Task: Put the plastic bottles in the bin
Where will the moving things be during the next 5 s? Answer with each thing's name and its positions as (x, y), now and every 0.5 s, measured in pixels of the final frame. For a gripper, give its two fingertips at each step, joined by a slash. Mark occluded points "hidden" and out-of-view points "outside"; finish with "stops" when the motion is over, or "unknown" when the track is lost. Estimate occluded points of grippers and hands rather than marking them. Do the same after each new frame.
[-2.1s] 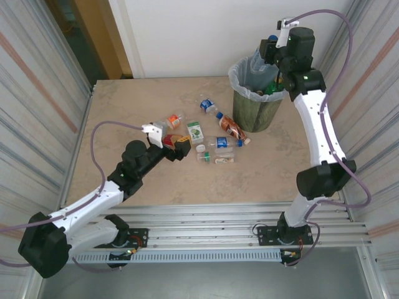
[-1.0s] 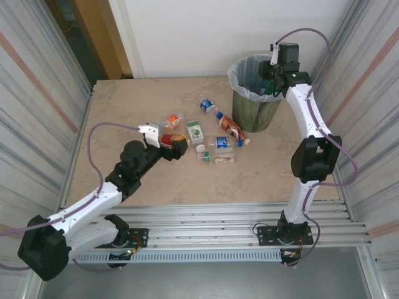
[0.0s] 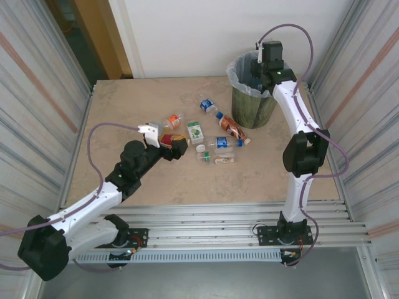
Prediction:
robot's left gripper: (166, 129)/(185, 136) (167, 130)/(186, 136) (167, 130)/(186, 136) (168, 131)/(187, 137) (164, 131)/(183, 134) (149, 142)/(167, 135) (148, 144)/(165, 136) (147, 145)/(164, 137) stops
robot's right gripper: (256, 64)/(264, 63) (256, 68)/(264, 67) (248, 72)/(263, 69) (247, 68)/(267, 65) (247, 66)/(265, 65) (229, 107)/(248, 101) (216, 143)/(236, 132) (211, 154)/(228, 141) (212, 156)/(228, 143) (211, 159)/(226, 146) (210, 161)/(224, 150)

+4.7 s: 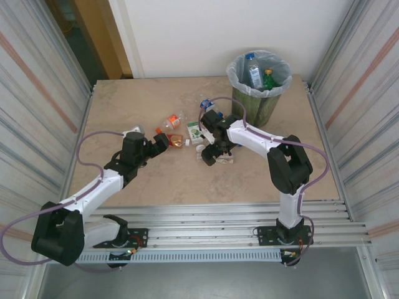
clear bottle with green neck band: (216, 158) (214, 160) (211, 163) (211, 163) (211, 158) (238, 100) (264, 63) (268, 60) (268, 66) stops
robot's right gripper: (211, 160)/(225, 147) (210, 163)/(223, 153) (208, 166)/(222, 154) (206, 169)/(217, 159) (207, 163)/(215, 156) (234, 98)/(246, 94) (259, 56)/(271, 55) (262, 62)/(273, 60) (257, 68)/(275, 63) (259, 63)/(275, 59) (267, 74)/(276, 73)

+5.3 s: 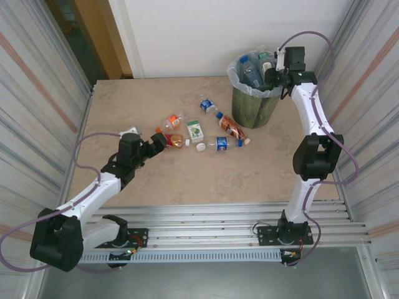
clear bottle with blue label: (224, 144) (224, 144) (224, 144) (224, 144) (224, 144) (224, 144) (224, 144) (224, 144) (225, 147) (227, 150) (227, 153)
robot's right gripper: (269, 76)/(278, 76) (265, 73)/(275, 73) (260, 76)/(271, 76) (257, 70)/(273, 68) (247, 113)/(265, 109) (234, 130)/(254, 124) (221, 143)/(242, 134) (211, 154)/(230, 144) (206, 141)/(223, 133) (210, 148)/(226, 139) (214, 152)/(228, 145)

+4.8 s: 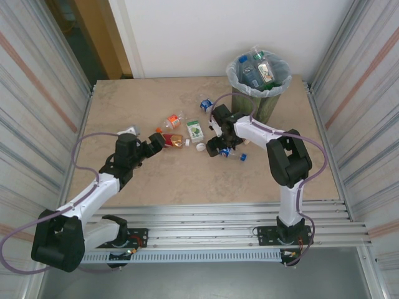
clear bottle with blue label: (228, 152) (227, 155) (226, 154) (238, 116) (249, 79) (253, 56) (250, 64) (251, 74) (253, 79) (254, 82) (254, 82)
robot's right gripper: (213, 152)/(229, 144) (215, 152)/(227, 146) (216, 152)/(225, 147) (228, 114)/(240, 110) (253, 64)/(267, 63) (244, 43)/(257, 41) (242, 54)/(254, 53) (236, 65)/(256, 62) (240, 55)/(259, 53) (230, 61)/(251, 58) (205, 108)/(226, 102)

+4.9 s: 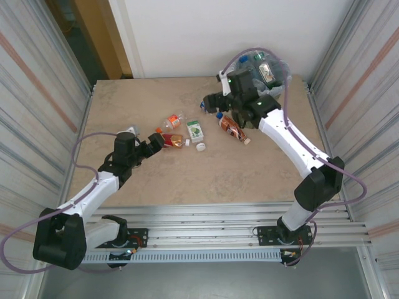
square bottle with green and white label: (196, 134) (196, 134) (196, 134) (197, 134) (198, 134) (202, 123) (227, 100) (259, 72) (267, 59) (267, 65) (266, 72)
robot's right gripper: (209, 100)/(230, 93) (196, 125)/(216, 121) (188, 125)/(208, 121) (186, 128)/(203, 123) (188, 130)/(200, 126) (191, 126)/(203, 122) (210, 86)/(226, 82) (256, 55)/(272, 57) (263, 41)/(278, 42) (263, 49)/(278, 48) (255, 61)/(274, 58)

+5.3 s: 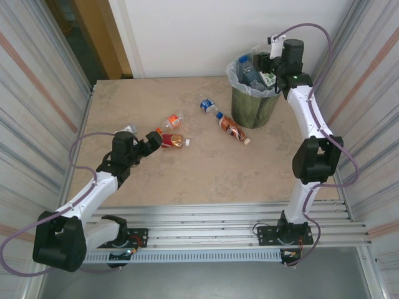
bottle with red and gold label: (175, 141) (175, 141) (175, 141) (175, 141) (175, 141) (175, 141) (175, 141) (176, 143) (180, 139) (185, 133) (190, 126)
robot's left gripper: (143, 146)/(158, 136) (143, 146)/(159, 136) (143, 147)/(159, 137) (150, 145)/(166, 135) (152, 148)/(168, 135) (156, 146)/(170, 132) (159, 148)/(172, 133) (161, 148)/(172, 136) (165, 148)/(175, 137) (168, 142)/(179, 134) (178, 121)/(190, 117)
robot's right gripper: (258, 56)/(272, 54) (259, 60)/(272, 58) (258, 67)/(267, 66) (255, 69)/(269, 70) (255, 68)/(276, 68) (249, 99)/(272, 100) (249, 103)/(272, 104) (247, 104)/(270, 105) (247, 104)/(270, 105) (249, 107)/(272, 109) (266, 115)/(290, 122)

